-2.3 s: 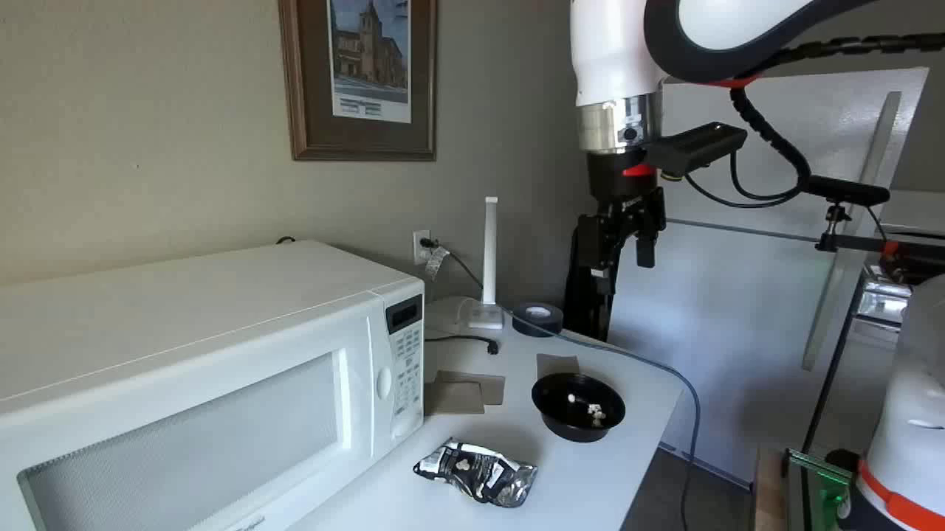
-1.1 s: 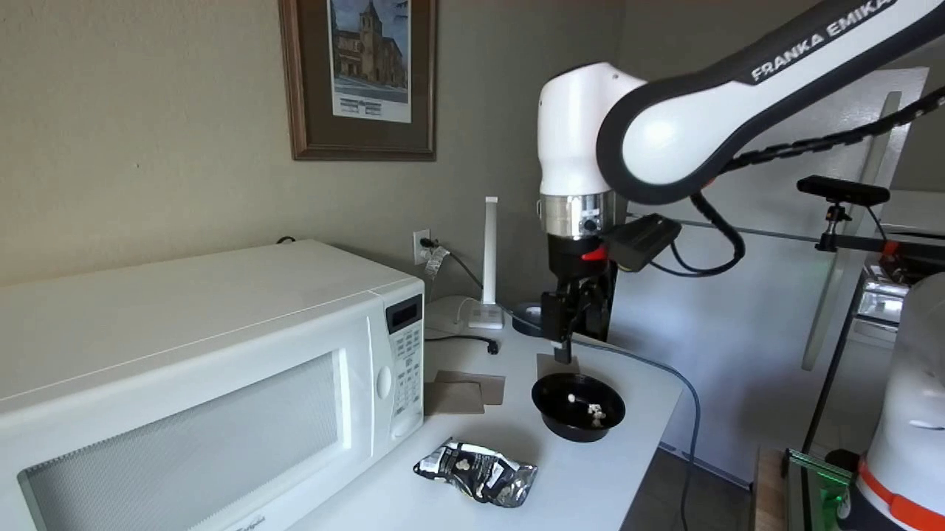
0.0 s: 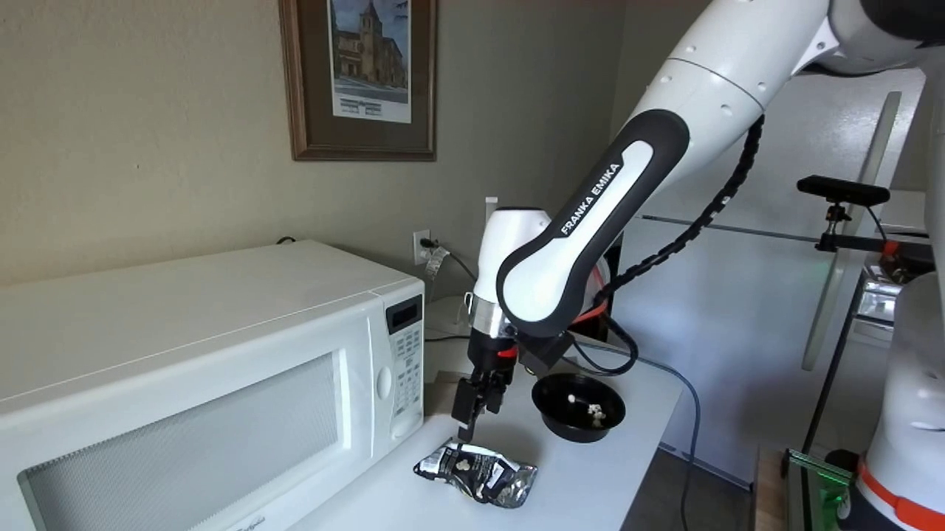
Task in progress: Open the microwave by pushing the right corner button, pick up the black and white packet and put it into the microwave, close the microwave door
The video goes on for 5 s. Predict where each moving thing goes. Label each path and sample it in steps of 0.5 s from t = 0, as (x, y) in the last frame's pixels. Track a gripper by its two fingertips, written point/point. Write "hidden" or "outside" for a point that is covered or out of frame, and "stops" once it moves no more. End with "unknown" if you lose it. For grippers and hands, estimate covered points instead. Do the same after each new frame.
white microwave door: (207, 437) (207, 437) (207, 437) (207, 437) (207, 437) (207, 437) (207, 437) (207, 437) (207, 437) (207, 437) (213, 465)
gripper: (491, 412)/(467, 439) (485, 414)/(460, 440) (471, 415)/(444, 440) (460, 424)/(432, 446) (443, 438)/(430, 448) (429, 442)/(429, 442) (423, 437)/(422, 438) (414, 436)/(414, 436) (411, 433)/(411, 433) stops

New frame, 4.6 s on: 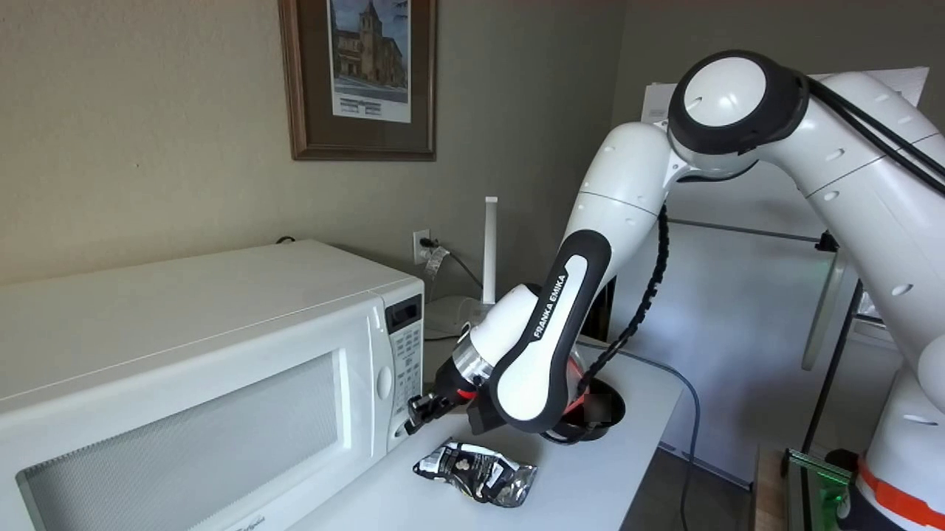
white microwave door: (207, 437) (214, 473) (222, 509) hidden hidden hidden hidden hidden hidden hidden hidden
black and white packet: (477, 473) (477, 473) (477, 473) (477, 473) (477, 473) (477, 473) (479, 472) (479, 471) (470, 476) (420, 487) (365, 484)
gripper: (408, 431)/(408, 432) (406, 430)/(406, 430) (410, 428)/(406, 430) (428, 403)/(405, 411) (457, 388)/(425, 402) (485, 422)/(453, 443) (492, 442)/(474, 457) (481, 453)/(480, 454) (469, 457)/(469, 457) (425, 464)/(425, 464) (376, 458)/(376, 458)

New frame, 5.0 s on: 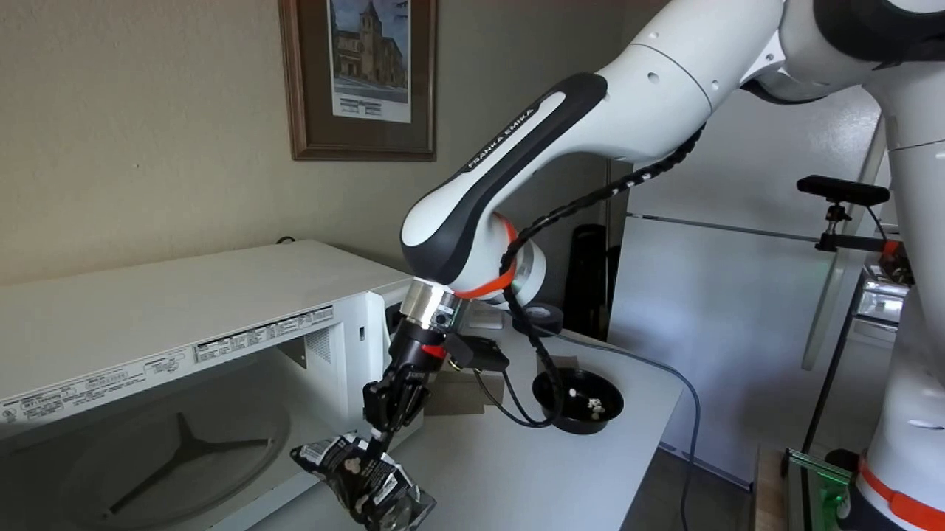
black and white packet: (365, 484) (359, 485) (316, 476) (274, 477) (243, 477) (230, 475) (215, 476) (194, 474) (186, 482) stops
gripper: (376, 458)/(376, 458) (372, 459)/(372, 459) (331, 451)/(331, 451) (284, 458)/(283, 458) (256, 453)/(256, 453) (242, 454)/(242, 454) (229, 451)/(228, 451) (208, 451)/(208, 451) (209, 459)/(195, 455) (230, 464)/(181, 451) (257, 478)/(196, 466)

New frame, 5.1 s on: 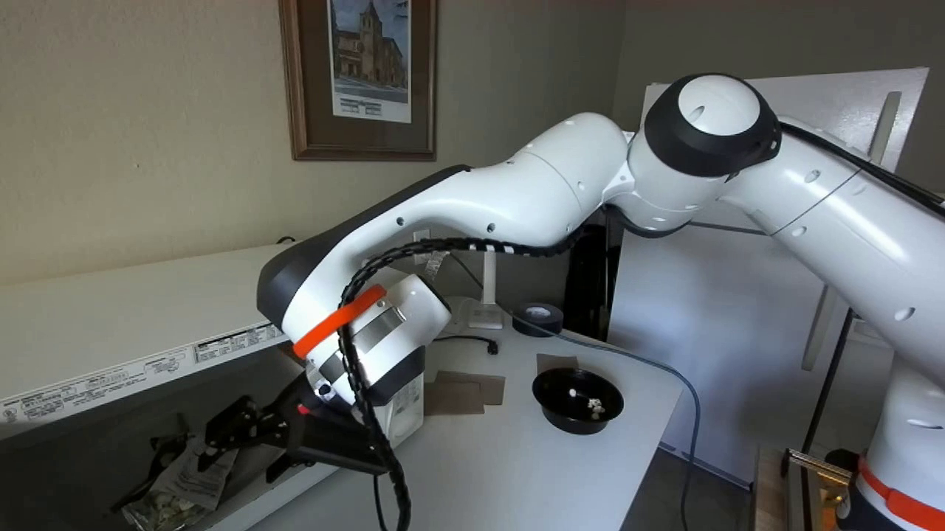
gripper: (264, 476)/(202, 465) (281, 472)/(217, 475) (273, 439)/(218, 458) (205, 395)/(160, 421) (147, 419)/(110, 465) (64, 423)/(22, 486) outside outside outside outside outside

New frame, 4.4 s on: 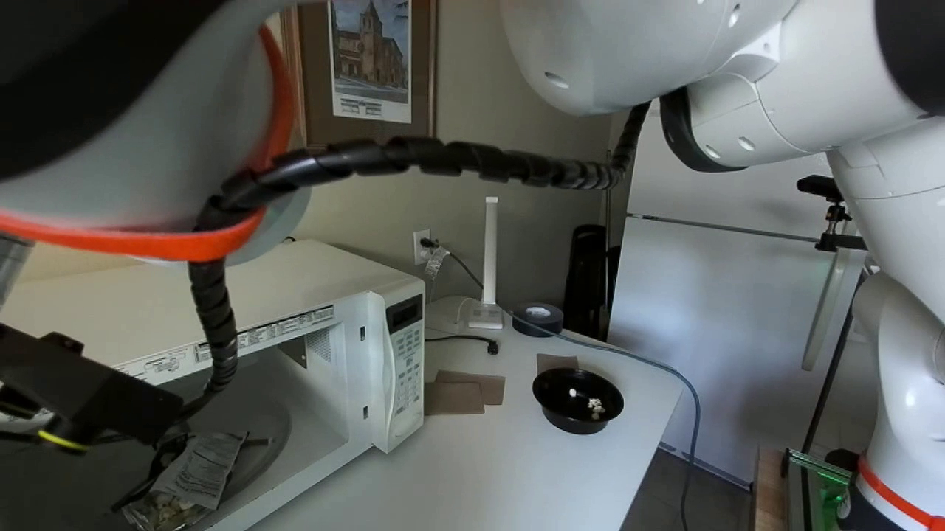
white microwave door: hidden hidden hidden (164, 515) (243, 501) (239, 480) (234, 471) (242, 484) (245, 490) (234, 471) (223, 459)
gripper: outside outside outside outside (206, 461)/(206, 461) (238, 395)/(238, 396) (299, 369)/(299, 369) (354, 404)/(354, 405) (385, 448)/(385, 448) (377, 426)/(377, 427) (367, 379)/(367, 380)

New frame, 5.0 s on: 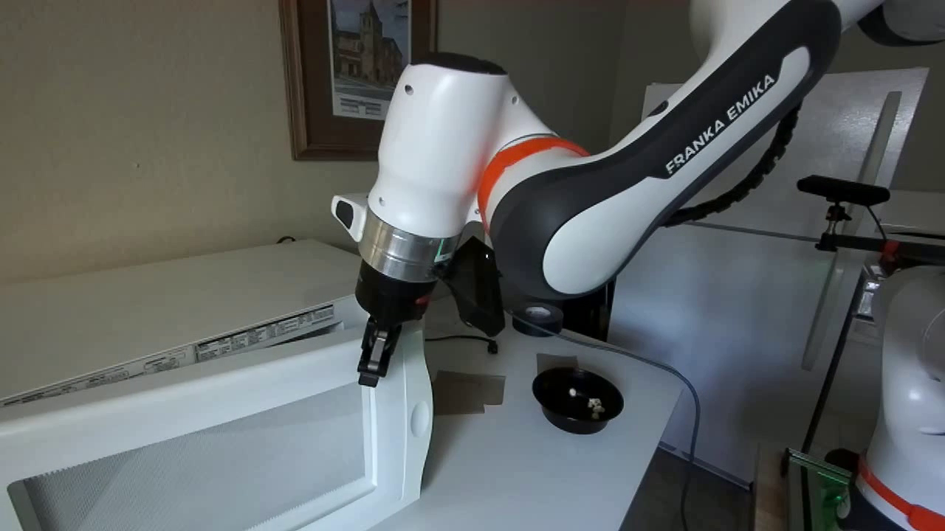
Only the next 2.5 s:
white microwave door: (223, 459) (216, 451) (209, 444) (202, 437) stops
gripper: (367, 379)/(367, 380) (357, 361)/(357, 361) (334, 351)/(334, 351) (330, 351)/(330, 352) (332, 328)/(314, 355) (384, 280)/(359, 321)

